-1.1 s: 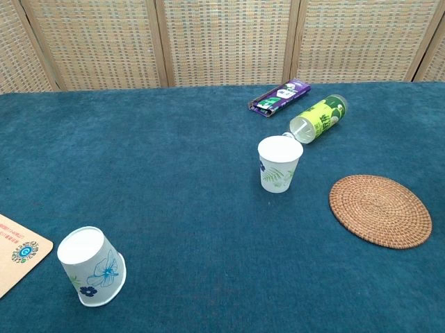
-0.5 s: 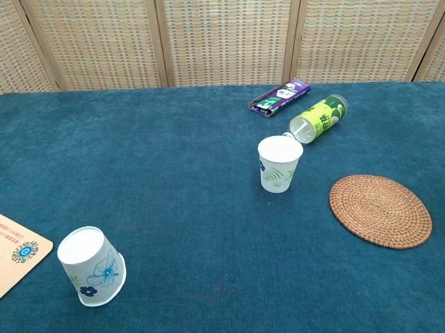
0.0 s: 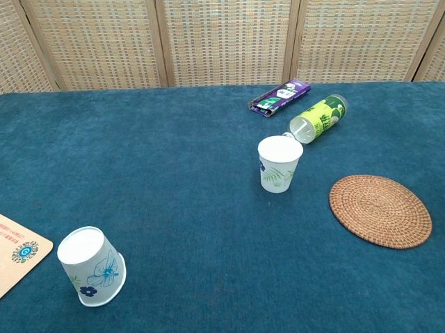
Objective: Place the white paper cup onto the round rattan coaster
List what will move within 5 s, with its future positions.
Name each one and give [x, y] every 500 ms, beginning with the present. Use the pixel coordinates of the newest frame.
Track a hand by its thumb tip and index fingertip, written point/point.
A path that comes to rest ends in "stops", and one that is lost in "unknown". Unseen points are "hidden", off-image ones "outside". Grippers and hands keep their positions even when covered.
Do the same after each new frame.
white paper cup with green leaf print: [280, 163] [280, 163] [280, 163] [280, 163] [280, 163] [282, 165] [297, 164] [353, 158] [399, 181] [387, 183] [386, 185]
five-fingered robot hand: outside [444, 132]/[425, 51] [345, 141]/[304, 69] [305, 163]/[266, 106] [299, 178]/[264, 129] [293, 187]/[267, 146] [304, 181]/[280, 149] [360, 176]/[334, 143] [406, 200]/[378, 168] [398, 203]/[366, 168] [412, 207]/[368, 161]

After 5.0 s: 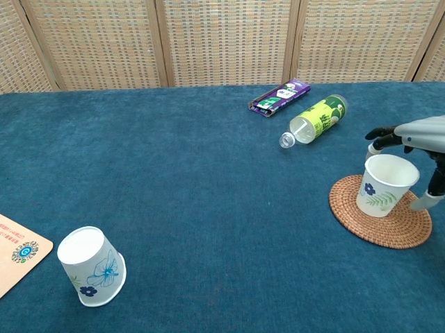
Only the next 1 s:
five-fingered robot hand: [412, 207]/[368, 161] [438, 180]/[395, 106] outside

